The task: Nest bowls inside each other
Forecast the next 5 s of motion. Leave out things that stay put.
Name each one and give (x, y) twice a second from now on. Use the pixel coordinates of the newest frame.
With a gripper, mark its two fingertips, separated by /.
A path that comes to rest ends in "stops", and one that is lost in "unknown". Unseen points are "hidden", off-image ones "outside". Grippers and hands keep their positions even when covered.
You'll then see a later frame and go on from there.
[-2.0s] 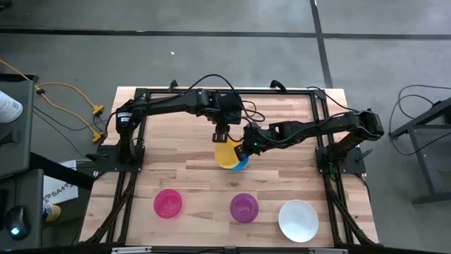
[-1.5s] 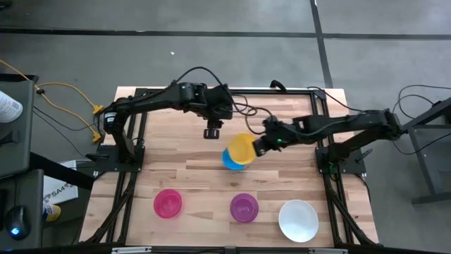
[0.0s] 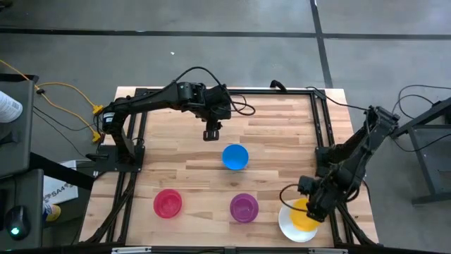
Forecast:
yellow bowl: (305, 214) (303, 223) (300, 224) stops
robot's left gripper: (222, 119)/(222, 126) (224, 121)/(224, 127) (225, 122)/(224, 129) (226, 131)/(225, 138) (226, 136)/(225, 143) (226, 136)/(225, 143) (226, 136)/(225, 143) (226, 136)/(225, 143) (222, 138)/(221, 144) (216, 145)/(214, 151) (222, 148)/(220, 154)
robot's right gripper: (312, 200)/(312, 200) (308, 209)/(308, 209) (305, 209)/(305, 209) (303, 211)/(303, 211) (300, 210)/(300, 210) (301, 211)/(301, 210) (301, 212)/(301, 209) (295, 208)/(296, 203) (275, 190)/(277, 185) (268, 177)/(270, 172) (270, 171)/(273, 167)

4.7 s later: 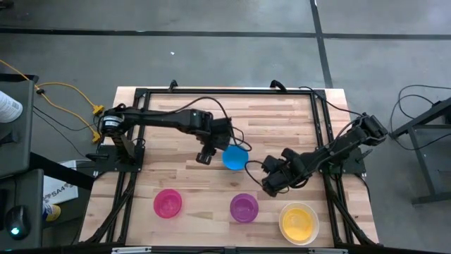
blue bowl: (235, 157) (235, 157) (235, 157) (235, 157) (234, 157) (232, 156) (231, 154) (231, 158) (233, 166) (234, 174) (233, 178)
robot's left gripper: (218, 146)/(216, 152) (221, 151)/(218, 157) (222, 162)/(217, 167) (223, 160)/(219, 164) (224, 159)/(220, 163) (223, 161)/(221, 163) (222, 162)/(222, 162) (221, 166)/(221, 166) (223, 171)/(223, 171) (221, 183)/(221, 183) (221, 186)/(221, 186)
robot's right gripper: (271, 173)/(273, 169) (271, 173)/(274, 168) (271, 179)/(274, 175) (264, 185)/(268, 182) (263, 187)/(266, 183) (262, 187)/(266, 184) (262, 187)/(265, 184) (264, 182)/(268, 178) (265, 181)/(269, 178) (263, 181)/(267, 179) (253, 178)/(257, 176)

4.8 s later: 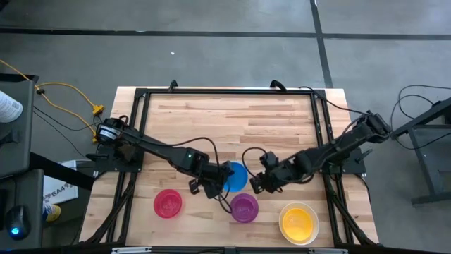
blue bowl: (233, 176) (234, 179) (234, 181) (234, 181) (233, 185) (231, 186) (229, 186) (226, 186) stops
robot's left gripper: (221, 184)/(221, 184) (221, 186)/(221, 186) (221, 186)/(221, 186) (221, 188)/(221, 188) (220, 190)/(220, 190) (217, 190)/(217, 190) (214, 189)/(214, 189) (210, 188)/(210, 188) stops
robot's right gripper: (255, 180)/(259, 178) (249, 175)/(252, 174) (246, 176)/(249, 174) (245, 173)/(249, 171) (243, 173)/(247, 171) (241, 176)/(245, 174) (239, 176)/(243, 174) (237, 175)/(241, 173) (238, 176)/(242, 174) (242, 181)/(246, 178) (241, 182)/(245, 179)

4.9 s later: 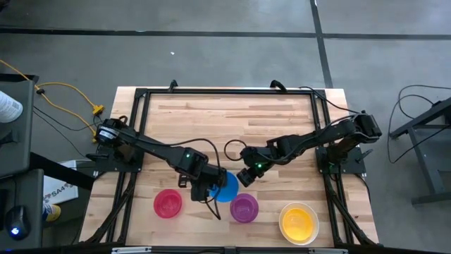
blue bowl: (224, 186) (224, 184) (224, 188) (223, 191) (224, 193) (223, 191) (222, 178) (224, 165) (226, 160) stops
robot's left gripper: (210, 187)/(210, 187) (209, 185)/(209, 185) (210, 185)/(210, 185) (210, 188)/(210, 188) (208, 194)/(208, 194) (208, 190)/(208, 190) (207, 185)/(207, 185) (214, 171)/(214, 171) (216, 170)/(216, 170) (219, 169)/(219, 169) (221, 169)/(221, 169)
robot's right gripper: (241, 181)/(245, 178) (241, 178)/(245, 174) (241, 177)/(244, 174) (241, 178)/(244, 175) (239, 175)/(242, 172) (238, 174)/(242, 172) (242, 169)/(246, 166) (241, 168)/(245, 165) (237, 165)/(242, 163) stops

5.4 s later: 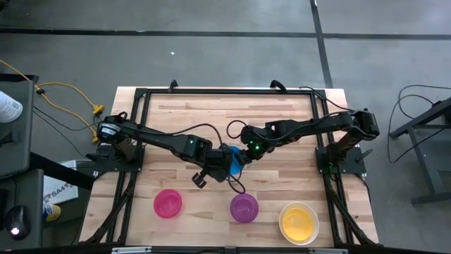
blue bowl: (230, 160) (231, 163) (232, 165) (233, 167) (234, 167) (238, 170) (251, 176) (264, 181) (276, 192) (288, 212) (298, 227)
robot's right gripper: (240, 162)/(244, 160) (241, 162)/(244, 161) (242, 161)/(243, 161) (243, 163)/(243, 163) (243, 163)/(243, 163) (245, 164)/(245, 164) (253, 159)/(253, 159) (267, 164)/(267, 164) (284, 185)/(284, 185) (298, 206)/(298, 206) (307, 216)/(307, 216)

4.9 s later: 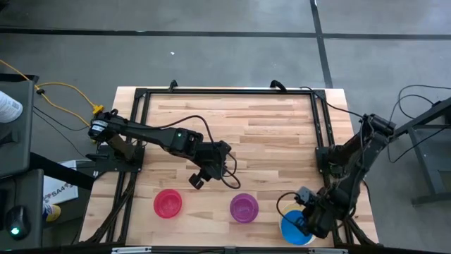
robot's left gripper: (226, 169)/(220, 176) (227, 169)/(222, 176) (228, 169)/(222, 176) (228, 169)/(222, 176) (228, 169)/(222, 176) (221, 172)/(215, 179) (211, 183)/(206, 189) (206, 186)/(201, 193) (204, 185)/(198, 192) stops
robot's right gripper: (306, 216)/(306, 216) (311, 215)/(311, 215) (308, 218)/(308, 218) (307, 219)/(308, 217) (303, 216)/(305, 213) (285, 197)/(287, 195) (269, 189)/(271, 187) (260, 187)/(261, 186) (252, 180)/(252, 179) (251, 185)/(252, 183) (254, 191)/(255, 189)

